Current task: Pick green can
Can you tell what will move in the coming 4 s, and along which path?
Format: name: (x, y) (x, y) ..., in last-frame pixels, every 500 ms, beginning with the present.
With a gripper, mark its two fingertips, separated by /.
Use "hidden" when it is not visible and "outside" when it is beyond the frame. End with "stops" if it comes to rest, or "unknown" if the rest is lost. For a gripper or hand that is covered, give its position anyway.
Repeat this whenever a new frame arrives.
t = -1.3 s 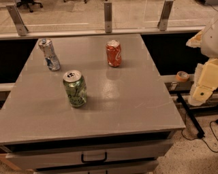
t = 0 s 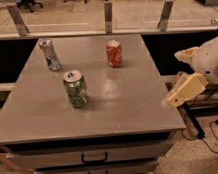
green soda can: (75, 89) (75, 89) (75, 89) (75, 89) (75, 89) (75, 89) (75, 87) (75, 84) (81, 70)
robot gripper: (164, 105)/(175, 55) (149, 103)/(163, 54) (133, 101)/(151, 53) (116, 101)/(137, 54) (97, 104)/(118, 59) (77, 107)/(99, 65) (68, 101)/(87, 67) (65, 90)/(80, 69) (69, 71)/(84, 55)

